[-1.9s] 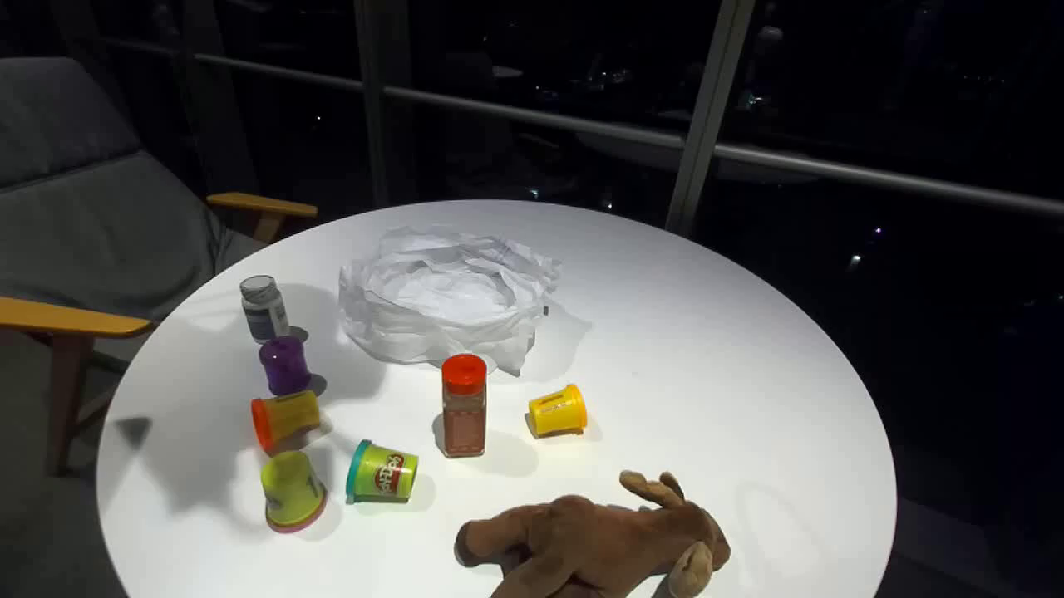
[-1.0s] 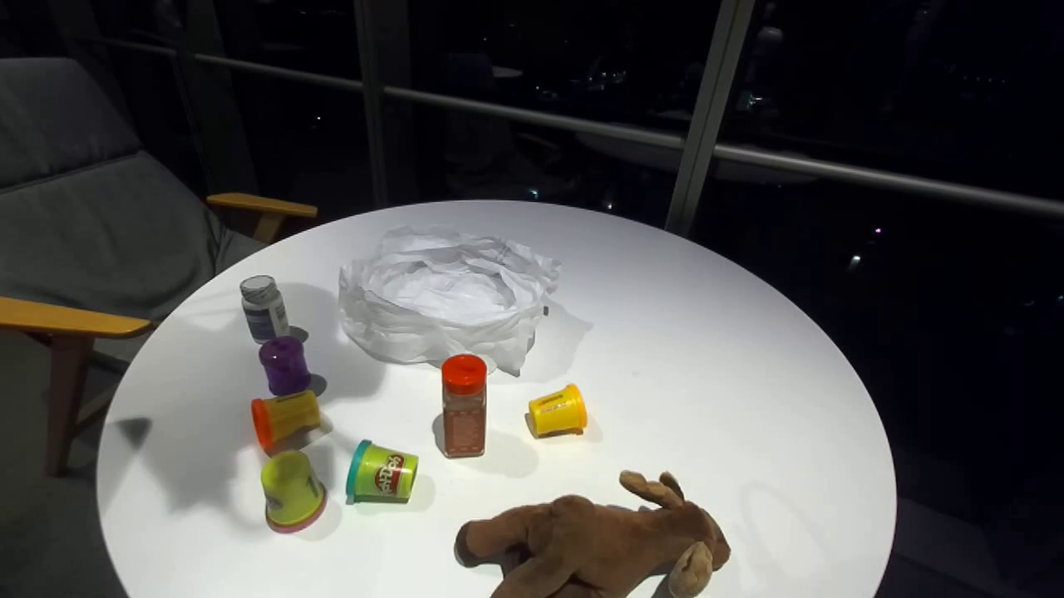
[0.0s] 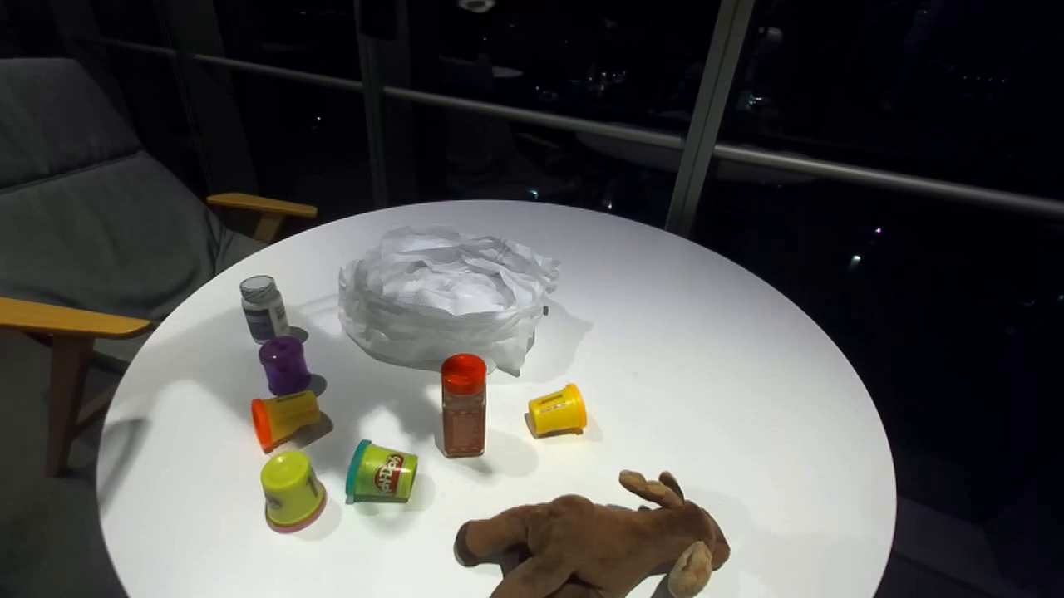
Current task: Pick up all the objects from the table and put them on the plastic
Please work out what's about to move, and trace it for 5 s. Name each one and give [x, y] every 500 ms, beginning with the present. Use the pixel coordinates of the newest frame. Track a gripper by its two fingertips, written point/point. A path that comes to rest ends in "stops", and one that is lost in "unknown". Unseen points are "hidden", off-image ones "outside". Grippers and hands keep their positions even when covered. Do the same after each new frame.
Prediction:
small yellow play-dough tub: [557, 410] [557, 410] [557, 410] [557, 410] [557, 410] [557, 410] [557, 410] [557, 410] [559, 406] [564, 398] [568, 363]
gripper: [469, 61]/[393, 42] [594, 173]/[535, 131] [613, 292]/[566, 244] [622, 349]/[577, 298] [626, 348]/[580, 298] [619, 378]/[578, 326] [599, 416]/[566, 363] [581, 434]/[554, 380] [568, 445]/[547, 390] [560, 435]/[550, 402] [577, 398]/[570, 373]

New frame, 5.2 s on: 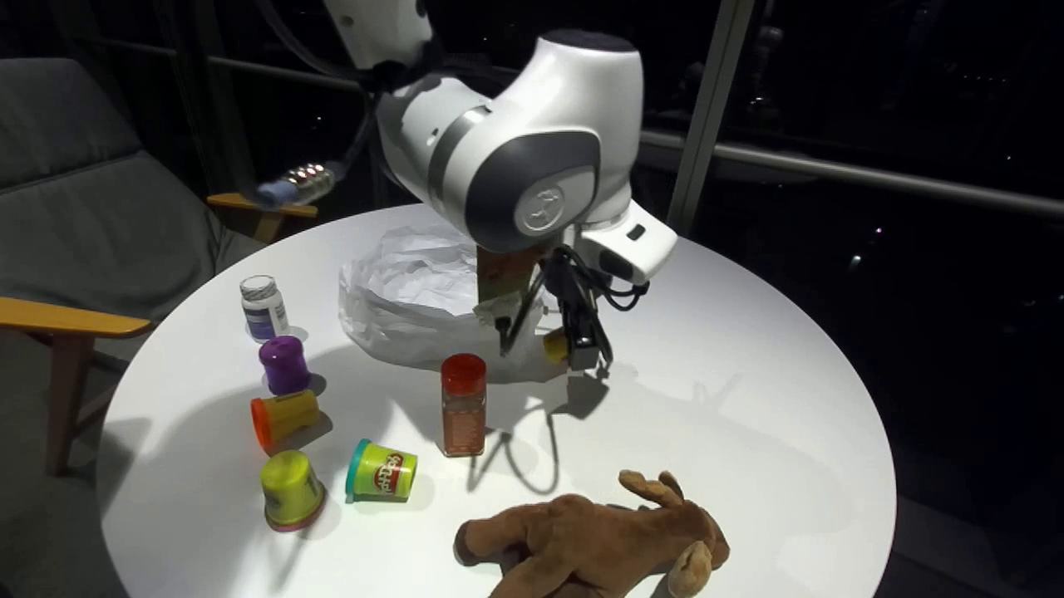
small yellow play-dough tub: [570, 344] [546, 283] [484, 269] [473, 273] [489, 293] stops
gripper: [575, 365]/[569, 342] [564, 298]/[556, 277] [501, 286]/[488, 271] [484, 282]/[466, 270] [499, 311]/[474, 296] [491, 307]/[447, 283] [456, 272]/[417, 244] [433, 285]/[400, 245] [427, 300]/[394, 257] [439, 308]/[411, 264] [464, 324]/[446, 277]

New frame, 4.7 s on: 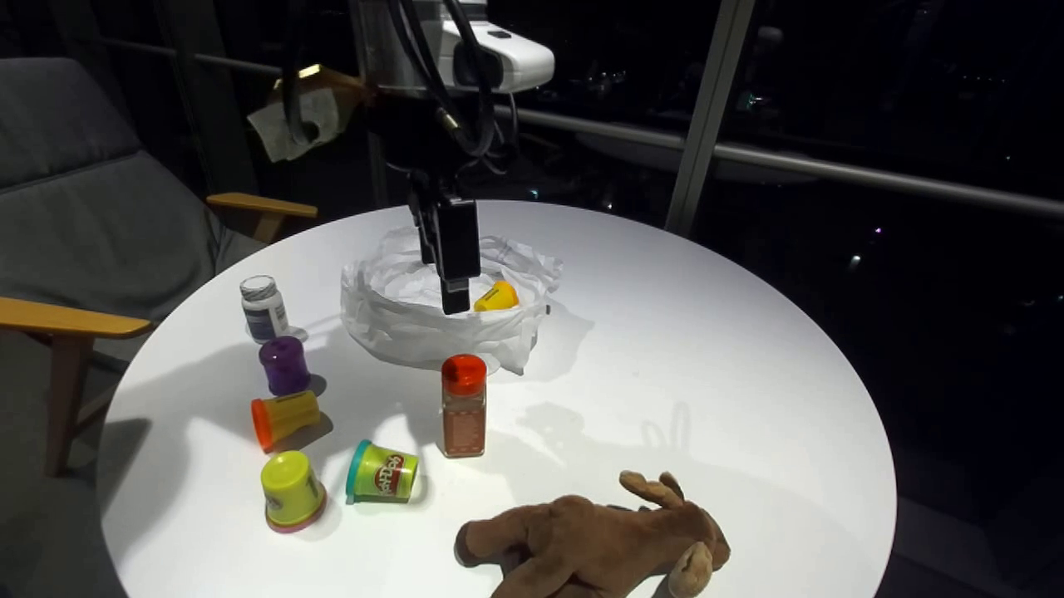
spice jar with red lid: [464, 405] [464, 405] [464, 405] [464, 405] [464, 405] [464, 405] [462, 395] [461, 284] [462, 186] [480, 186] [495, 214]
gripper: [458, 309]/[435, 264] [472, 344]/[454, 294] [495, 380]/[478, 327] [503, 395]/[482, 343] [484, 415]/[467, 362] [480, 411]/[466, 363] [474, 401]/[467, 372] [490, 317]/[482, 292] [477, 163]/[465, 152] [502, 181]/[489, 172] [509, 208]/[496, 199]

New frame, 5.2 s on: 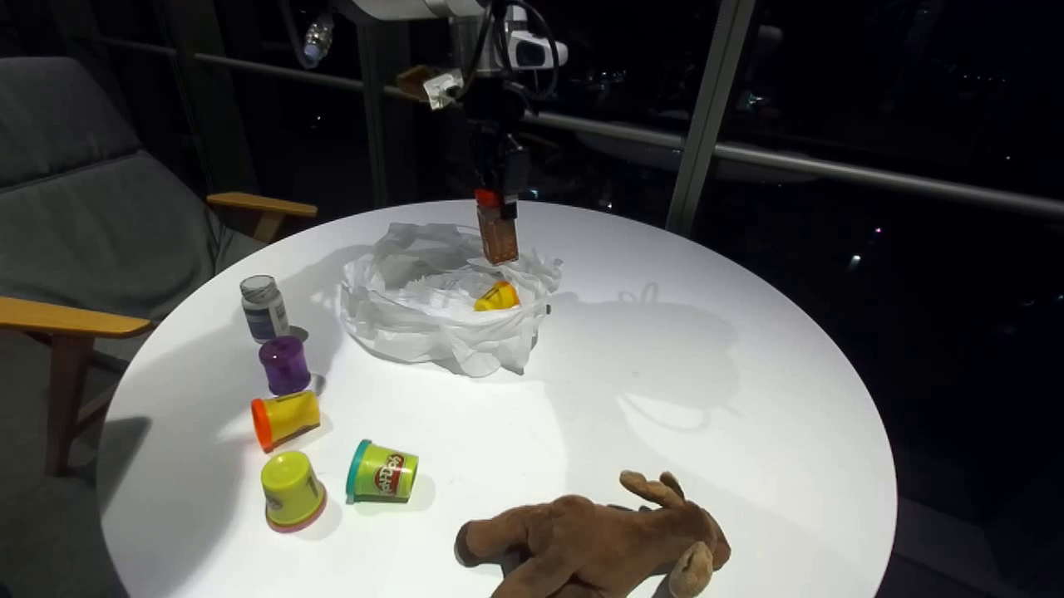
spice jar with red lid: [497, 224] [492, 238] [469, 264] [465, 276] stops
gripper: [511, 220]/[497, 211] [505, 235]/[492, 224] [483, 262]/[470, 251] [487, 247]/[459, 229] [476, 192]/[442, 183] [443, 213]/[411, 203] [442, 215]/[411, 206] [457, 264]/[428, 252] [467, 335]/[442, 304] [420, 365]/[401, 316] [424, 354]/[412, 284]

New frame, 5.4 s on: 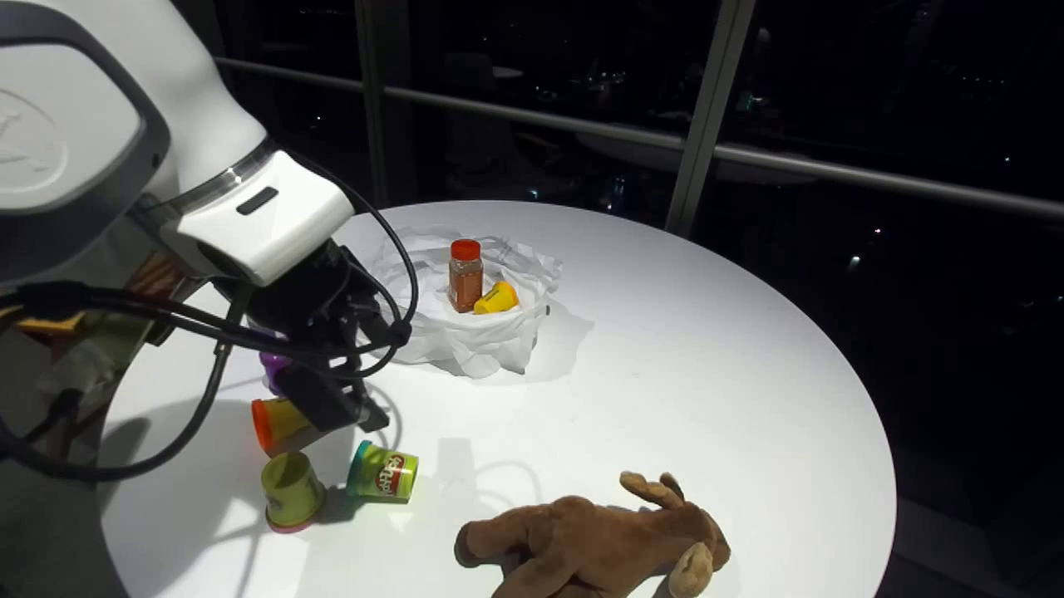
green Play-Doh tub with teal lid: [382, 473] [382, 473] [382, 473] [386, 462] [389, 450] [387, 429] [366, 341] [419, 226] [469, 222] [486, 284] [484, 344]
gripper: [377, 420]/[383, 345] [359, 430]/[376, 364] [378, 430]/[386, 366] [368, 477]/[382, 410] [387, 494]/[397, 441] [392, 464]/[397, 434] [370, 367]/[374, 343] [425, 222]/[423, 205] [485, 240]/[480, 226] [501, 290]/[491, 274] [477, 297]/[457, 270]

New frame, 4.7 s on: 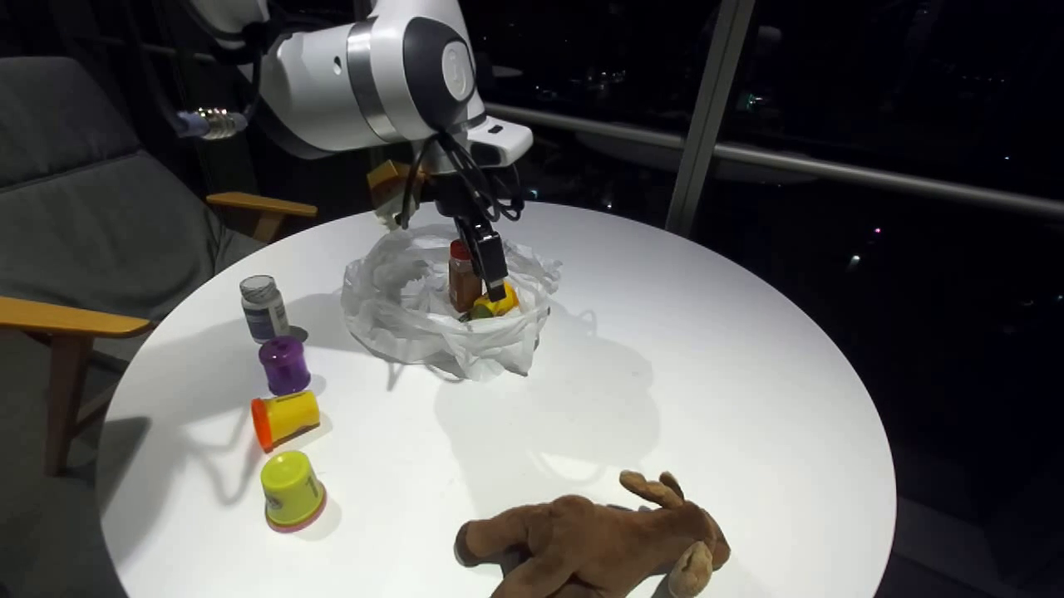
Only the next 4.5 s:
green Play-Doh tub with teal lid: [484, 316] [490, 343] stops
gripper: [497, 298]/[481, 275] [449, 290]/[433, 260] [377, 315]/[376, 273] [285, 415]/[302, 351] [287, 415]/[300, 341] [269, 449]/[292, 369] [280, 529]/[309, 440] [311, 532]/[331, 450] [285, 549]/[303, 468] [295, 530]/[303, 466]

